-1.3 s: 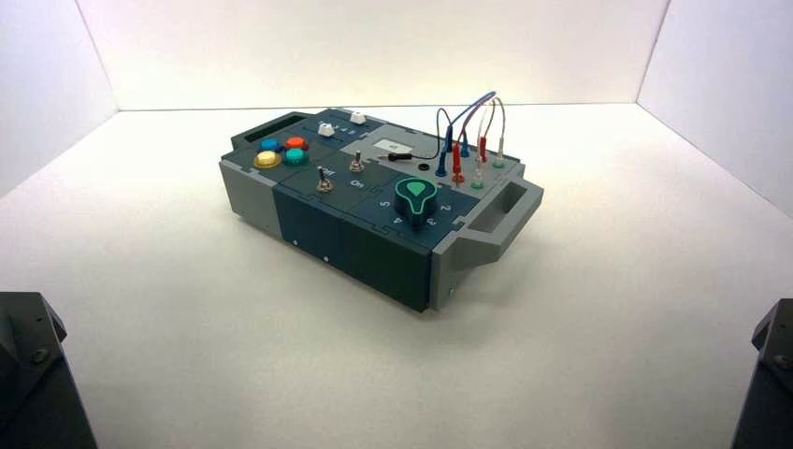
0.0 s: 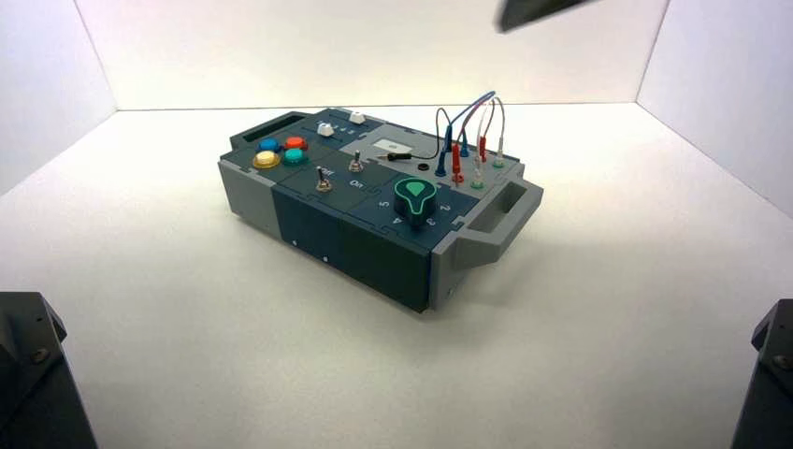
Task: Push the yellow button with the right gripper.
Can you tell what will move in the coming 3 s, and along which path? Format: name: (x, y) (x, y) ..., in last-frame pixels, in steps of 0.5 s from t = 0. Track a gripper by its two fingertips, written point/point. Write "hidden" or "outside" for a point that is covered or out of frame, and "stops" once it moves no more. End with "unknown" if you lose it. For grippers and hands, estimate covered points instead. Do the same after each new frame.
robot's right gripper: (528, 14)/(528, 14) (357, 68)/(357, 67) (272, 101)/(272, 101) (262, 130)/(262, 130) (261, 149)/(261, 148) (261, 156)/(261, 156) (258, 159)/(258, 159)

